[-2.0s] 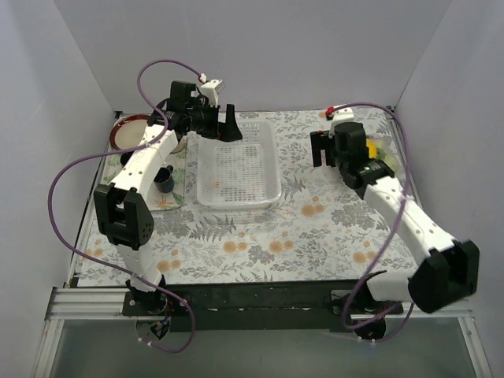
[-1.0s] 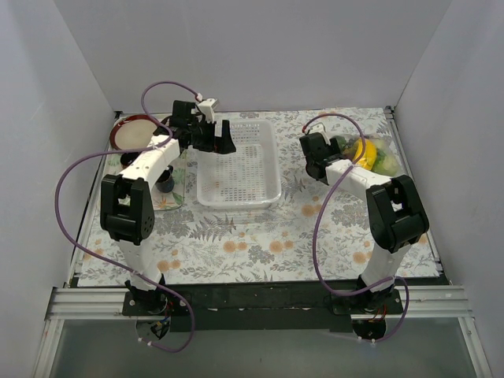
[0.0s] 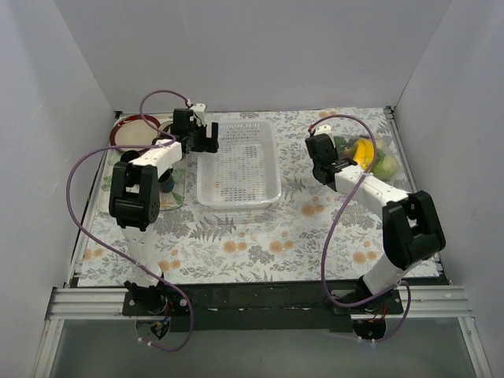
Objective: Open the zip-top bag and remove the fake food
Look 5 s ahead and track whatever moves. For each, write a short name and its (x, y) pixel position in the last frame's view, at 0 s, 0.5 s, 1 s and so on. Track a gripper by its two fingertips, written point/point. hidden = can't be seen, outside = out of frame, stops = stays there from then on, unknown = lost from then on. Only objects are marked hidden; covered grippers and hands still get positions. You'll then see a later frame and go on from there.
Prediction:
white perforated plastic basket: (239, 164) (246, 169) (255, 176) (257, 188) (270, 194) stops
clear zip-top bag of fake food: (365, 157) (365, 157) (365, 157) (365, 157) (365, 155) (365, 141) (365, 127) (300, 134) (232, 154) (192, 186) (198, 182)
dark red fake apple: hidden hidden hidden hidden hidden hidden hidden hidden (230, 160) (190, 193) (197, 187)
robot's left gripper: (197, 144)/(219, 146) (213, 163)/(223, 164) (219, 185)/(228, 187) (219, 202)/(229, 206) (230, 212)/(242, 217) (230, 206)/(250, 215) (237, 144)/(259, 159) (140, 119)/(163, 120) (135, 117)/(149, 132) (170, 118)/(178, 146) (174, 133)/(180, 153)
robot's right gripper: (331, 168)/(331, 168) (326, 166)/(341, 163) (329, 172)/(347, 168) (336, 172)/(346, 169) (349, 168)/(349, 168) (361, 135)/(361, 135) (364, 93)/(364, 93) (304, 83)/(304, 83) (227, 120)/(227, 120) (189, 149)/(189, 149) (186, 152)/(186, 152)

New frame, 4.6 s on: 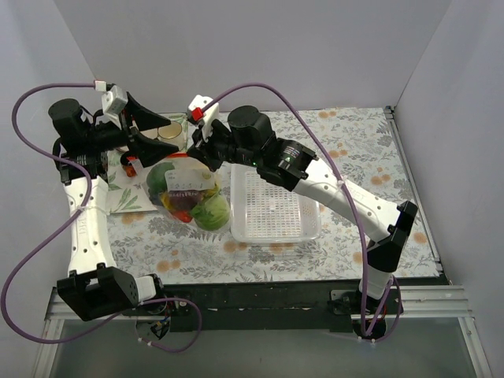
white perforated plastic basket: (274, 194) (274, 194) (274, 194) (274, 194) (274, 194) (274, 194) (274, 194) (274, 194) (281, 194) (289, 194) (291, 194)
clear zip-top bag of fake food: (186, 191) (200, 180) (191, 190) (195, 186) (198, 181) (196, 179) (195, 177) (194, 172) (195, 181) (208, 193) (207, 190)
dark red fake apple: (184, 198) (199, 185) (191, 197) (195, 191) (199, 186) (199, 184) (199, 184) (199, 179) (196, 190) (207, 202) (207, 200)
robot's left gripper: (171, 121)/(179, 147) (175, 134)/(181, 153) (183, 142)/(186, 153) (188, 145)/(191, 158) (191, 149)/(193, 158) (192, 152)/(192, 153) (189, 155)/(189, 156) (187, 149)/(188, 150) (186, 154)/(186, 155) (201, 171)/(201, 172) (196, 167)/(195, 167)
robot's right gripper: (188, 150)/(188, 150) (187, 152)/(187, 152) (186, 154)/(186, 154) (191, 145)/(191, 145) (190, 146)/(190, 146) (187, 147)/(192, 139) (270, 147)/(289, 141) (287, 186)/(287, 186) (312, 202)/(312, 202) (316, 202)/(316, 202) (317, 207)/(317, 207)

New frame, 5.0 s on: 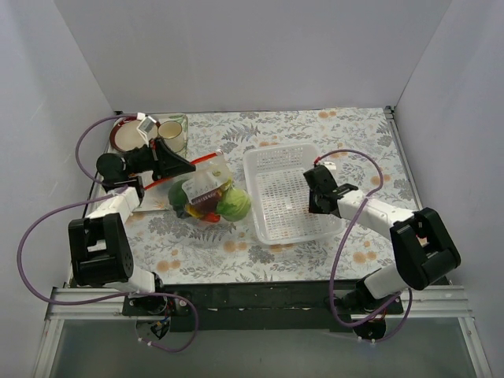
white perforated plastic basket: (291, 194) (301, 194) (310, 191) stops
clear zip-top bag of fake food: (207, 190) (216, 194) (226, 180) (216, 193) (214, 206) (219, 210) (220, 210) (221, 209) (222, 209) (227, 212) (226, 215)
dark red fake apple: (207, 200) (222, 201) (229, 188) (224, 199) (224, 211) (229, 215) (230, 213) (231, 213) (232, 212) (235, 216) (233, 218)
robot's left gripper: (195, 167)/(195, 167) (207, 176)/(207, 177) (229, 140)/(230, 140) (219, 170)/(221, 171) (223, 185)/(224, 186) (228, 189)/(229, 190) (229, 189)/(230, 190) (230, 187)/(230, 188) (231, 187)/(232, 189) (246, 176)/(249, 190) (255, 177)/(257, 191)
robot's right gripper: (317, 207)/(317, 207) (330, 204)/(330, 204) (295, 170)/(309, 168) (274, 169)/(286, 163) (266, 184)/(272, 171) (261, 194)/(261, 180) (253, 190)/(253, 190) (253, 195)/(253, 185) (253, 188)/(253, 188) (251, 186)/(251, 186) (248, 188)/(248, 188)

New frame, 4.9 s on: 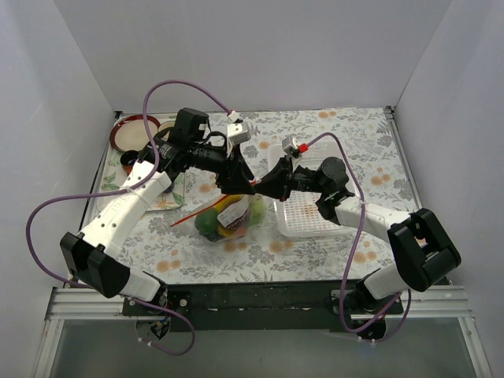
clear zip-top bag of fake food: (226, 215) (224, 216) (222, 216) (224, 214) (231, 208) (232, 199) (231, 192) (231, 191) (229, 192) (231, 196) (232, 199)
dark red fake apple: (234, 218) (231, 220) (230, 220) (231, 217) (240, 210) (241, 201) (240, 193) (240, 191) (237, 194) (237, 197) (239, 197)
robot's left gripper: (254, 178)/(256, 191) (258, 179)/(261, 191) (257, 179)/(258, 185) (256, 177)/(257, 181) (254, 175)/(255, 179) (238, 175)/(239, 179) (190, 184)/(192, 187) (183, 185)/(186, 188) (192, 178)/(194, 181) (203, 190)/(205, 193) (212, 198)/(213, 201)
robot's right gripper: (249, 187)/(249, 187) (246, 191)/(246, 191) (246, 192)/(246, 192) (246, 189)/(246, 189) (255, 176)/(255, 176) (258, 167)/(258, 167) (259, 159)/(259, 159) (260, 156)/(260, 156) (257, 160)/(273, 142) (246, 165)/(246, 165) (242, 174)/(242, 174)

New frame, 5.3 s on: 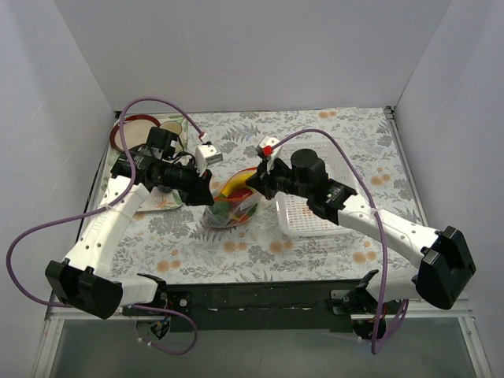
white perforated plastic basket: (316, 188) (316, 188) (317, 187) (320, 186) (328, 182) stops
clear zip-top bag of fake food: (232, 199) (232, 206) (238, 216) (242, 217) (250, 214) (249, 214) (242, 205) (242, 207) (243, 210) (243, 210) (243, 215)
dark red fake apple: (240, 197) (239, 207) (250, 220) (256, 225) (256, 225) (257, 224) (267, 208) (284, 193) hidden (310, 177) (306, 172)
robot's left gripper: (213, 200)/(215, 203) (221, 213)/(222, 216) (209, 179)/(221, 195) (216, 197)/(227, 206) (226, 205)/(228, 207) (224, 200)/(225, 201) (213, 188)/(215, 189) (216, 186)/(219, 188) (214, 179)/(223, 184) (207, 181)/(216, 185) (215, 187)/(223, 191)
robot's right gripper: (245, 181)/(245, 181) (236, 203)/(246, 186) (244, 224)/(254, 202) (254, 228)/(269, 206) (253, 224)/(270, 204) (255, 227)/(269, 209) (256, 228)/(270, 208) (311, 166)/(337, 163) (320, 173)/(349, 172) (297, 190)/(310, 184) (272, 207)/(272, 207)

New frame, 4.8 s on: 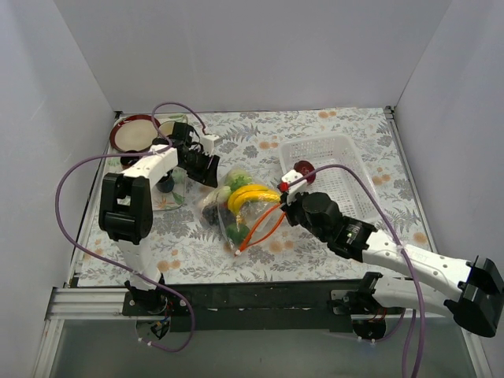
clear zip-top bag of fake food: (243, 210) (243, 222) (243, 223) (243, 223) (235, 219) (231, 216) (231, 213) (233, 212) (235, 209) (238, 208) (240, 207)
robot's left gripper: (210, 182)/(218, 186) (216, 202)/(223, 206) (212, 205)/(220, 209) (212, 204)/(219, 208) (212, 203)/(220, 206) (211, 200)/(218, 203) (211, 197)/(215, 199) (211, 198)/(218, 202) (210, 198)/(218, 205) (209, 226)/(214, 231) (213, 230)/(217, 235)
robot's right gripper: (280, 200)/(280, 200) (270, 216)/(270, 216) (272, 236)/(275, 230) (267, 239)/(275, 226) (246, 247)/(254, 222) (230, 246)/(235, 221) (237, 238)/(249, 215) (237, 235)/(248, 213) (244, 230)/(258, 208) (237, 231)/(250, 208) (241, 235)/(253, 213)

